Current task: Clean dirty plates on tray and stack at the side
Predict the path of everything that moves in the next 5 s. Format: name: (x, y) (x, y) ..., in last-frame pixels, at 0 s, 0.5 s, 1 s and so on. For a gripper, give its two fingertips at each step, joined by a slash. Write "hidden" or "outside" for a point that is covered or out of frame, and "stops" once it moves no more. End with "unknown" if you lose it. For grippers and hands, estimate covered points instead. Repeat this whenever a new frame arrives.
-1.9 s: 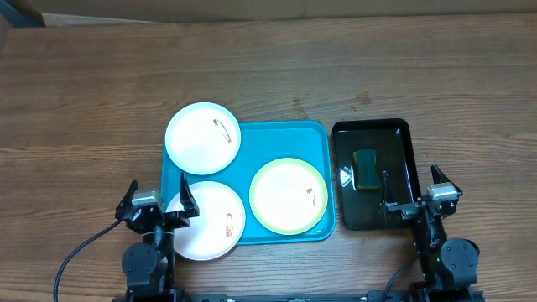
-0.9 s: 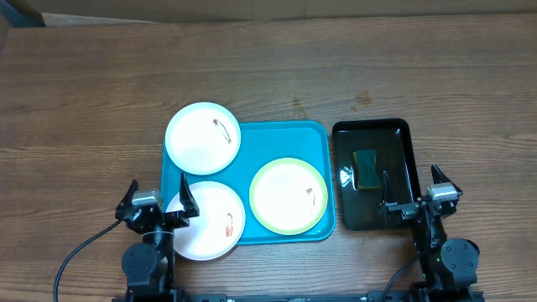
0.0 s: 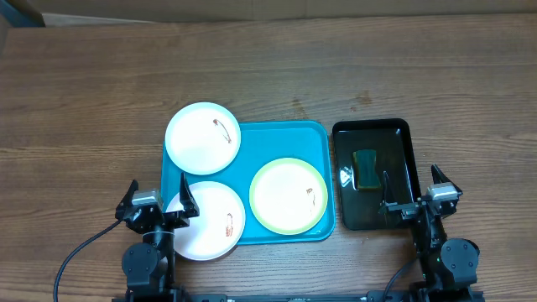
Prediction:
robot's left gripper: (137, 181)/(181, 174) (139, 179)/(184, 173) (128, 156)/(179, 158) (164, 127)/(201, 116) (229, 184)/(241, 183) (246, 199)/(257, 199) (245, 194)/(253, 193) (244, 191)/(252, 190) (249, 194)/(258, 193) (243, 193)/(261, 191) (249, 194)/(260, 193)
robot's right gripper: (385, 173)/(431, 166) (386, 173)/(431, 166) (386, 173)/(431, 166) (385, 173)/(431, 166) (385, 173)/(431, 166) (386, 173)/(431, 166) (386, 173)/(431, 166) (385, 173)/(431, 166) (385, 173)/(431, 166) (381, 174)/(426, 165) (378, 182)/(419, 164)

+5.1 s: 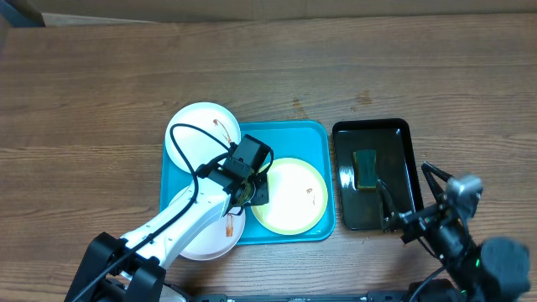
yellow-green plate: (288, 195) (288, 195) (288, 195) (287, 181) (284, 178) (284, 177) (286, 178) (289, 178) (292, 181) (293, 186) (293, 186)
robot's left gripper: (249, 193)/(259, 192) (245, 193)/(256, 192) (246, 184)/(257, 184) (253, 182)/(254, 182) (243, 178)/(257, 178) (249, 184)/(272, 186) (244, 183)/(280, 186) (250, 185)/(272, 187) (258, 177)/(261, 178) stops
robot's right gripper: (379, 180)/(421, 164) (363, 179)/(401, 179) (359, 189)/(397, 199) (359, 171)/(392, 180) (359, 170)/(388, 178) (360, 183)/(376, 188) (352, 188)/(387, 198) (357, 189)/(382, 195) (369, 191)/(394, 196) (356, 193)/(388, 196) (358, 184)/(393, 187)

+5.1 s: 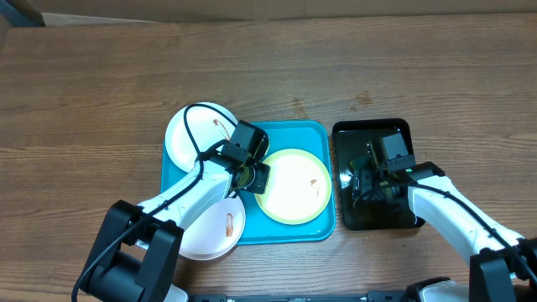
robot's right gripper: (358, 185)/(390, 187) (371, 196)/(375, 196) (352, 182)/(382, 185) (352, 176)/(384, 177) (352, 172)/(380, 169) (365, 194)/(366, 194) (350, 176)/(372, 178) (351, 178)/(369, 180) (361, 175)/(383, 181) (354, 174)/(380, 179) (353, 171)/(382, 175)

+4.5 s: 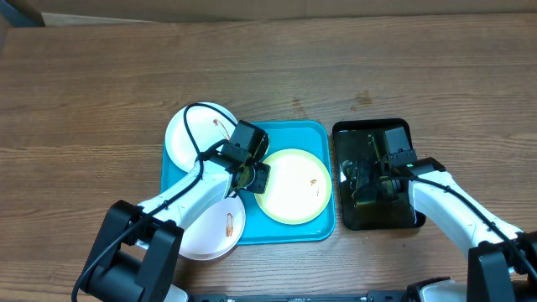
yellow-green plate: (293, 186) (293, 186) (293, 186) (293, 186) (293, 186) (288, 182) (282, 177) stops
green and yellow sponge: (364, 182) (366, 183) (368, 184) (369, 184) (367, 183) (375, 180) (385, 176) (385, 177) (385, 178) (380, 188) (377, 198)
robot's left gripper: (252, 176)/(262, 179) (252, 176)/(262, 179) (251, 176)/(263, 179) (251, 177)/(262, 180) (254, 179)/(259, 180) (255, 178)/(255, 178) (245, 177)/(245, 177) stops
robot's right gripper: (354, 175)/(380, 179) (353, 170)/(382, 175) (364, 179)/(366, 179) (351, 188)/(389, 195) (355, 191)/(382, 196) (373, 192)/(374, 192) (385, 175)/(386, 175) (387, 176)/(388, 176) (387, 176)/(387, 176) (381, 185)/(382, 185) (365, 187)/(390, 193)

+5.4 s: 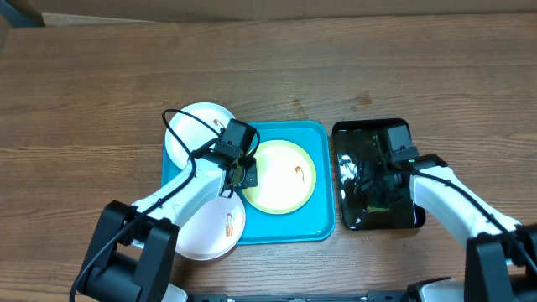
green and yellow sponge: (378, 196) (375, 195) (376, 196) (377, 198) (380, 199) (380, 202) (381, 192) (383, 177) (384, 178) (386, 179) (374, 173)
robot's right gripper: (360, 178)/(385, 184) (364, 183)/(389, 189) (366, 199)/(391, 204) (360, 195)/(389, 202) (371, 187)/(380, 189) (365, 182)/(390, 187) (381, 200)/(381, 200) (386, 175)/(386, 175) (383, 168)/(383, 168) stops

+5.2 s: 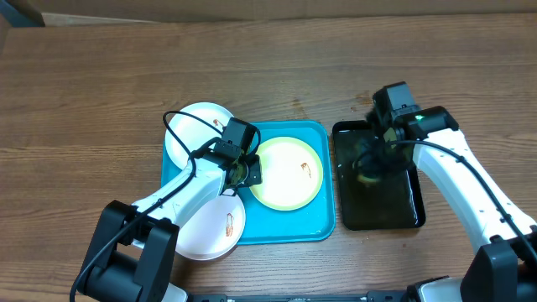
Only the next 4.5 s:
green and yellow sponge: (368, 170) (308, 157) (298, 163) (299, 162) (303, 160) (304, 161) (302, 164) (297, 167) (287, 168) (305, 167)
robot's right gripper: (365, 163)/(366, 163) (297, 157)/(298, 156) (301, 157)/(302, 156) (296, 166)/(314, 151) (307, 159)/(309, 158) (313, 163)/(313, 163) (306, 172)/(306, 172) (294, 172)/(294, 172) (288, 168)/(288, 168) (307, 167)/(307, 167)

